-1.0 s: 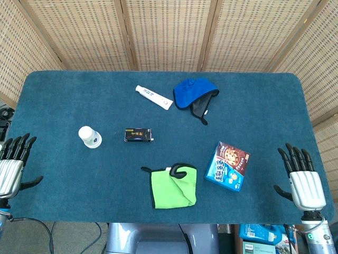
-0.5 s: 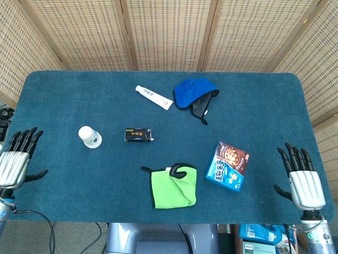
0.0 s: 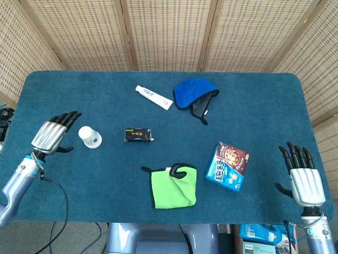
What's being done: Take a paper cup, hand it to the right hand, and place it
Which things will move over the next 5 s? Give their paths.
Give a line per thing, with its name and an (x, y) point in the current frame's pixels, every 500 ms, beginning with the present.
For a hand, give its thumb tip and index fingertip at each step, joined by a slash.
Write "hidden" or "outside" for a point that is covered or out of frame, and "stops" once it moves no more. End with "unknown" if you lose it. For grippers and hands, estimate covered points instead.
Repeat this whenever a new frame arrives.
white paper cup with blue flower: (90, 137) (90, 137) (90, 137) (91, 133) (110, 130) (149, 133) (183, 138) (190, 141) stops
white paper cup with green print: (91, 138) (91, 138) (91, 138) (93, 135) (113, 131) (153, 134) (186, 140) (193, 142) stops
left robot hand: (73, 148)/(81, 114) (84, 147)/(95, 119) (85, 144)/(91, 122) (86, 140)/(89, 122) (104, 137)/(102, 119) (142, 139)/(142, 121) (175, 143)/(175, 124) (184, 146)/(184, 126) stops
right robot hand: (276, 184)/(279, 147) (279, 183)/(285, 145) (279, 182)/(285, 145) (277, 182)/(282, 145) (269, 177)/(267, 141) (256, 163)/(245, 133) (232, 152)/(220, 134) (206, 151)/(196, 138) (205, 149)/(198, 137) (204, 148)/(195, 138) (203, 149)/(193, 139)

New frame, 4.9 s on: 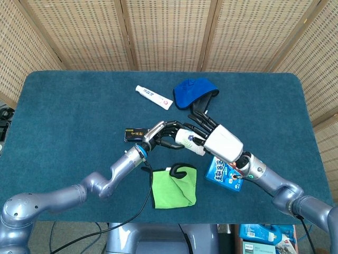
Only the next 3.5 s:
white paper cup with blue flower: (189, 141) (189, 141) (171, 131) (132, 123) (94, 125) (86, 134) stops
white paper cup with green print: (193, 142) (193, 143) (201, 146) (211, 146) (217, 144) (195, 128) (192, 122) (191, 121)
left robot hand: (184, 147)/(184, 128) (184, 147)/(184, 128) (166, 137)/(165, 119) (126, 129)/(125, 112) (89, 131)/(89, 113) (78, 137)/(79, 107) (71, 140)/(68, 103) (50, 159)/(40, 121)
right robot hand: (203, 149)/(193, 139) (203, 150)/(193, 141) (212, 151)/(203, 140) (217, 151)/(210, 141) (212, 147)/(207, 139) (203, 140)/(193, 131) (229, 150)/(217, 122) (261, 175)/(261, 140)

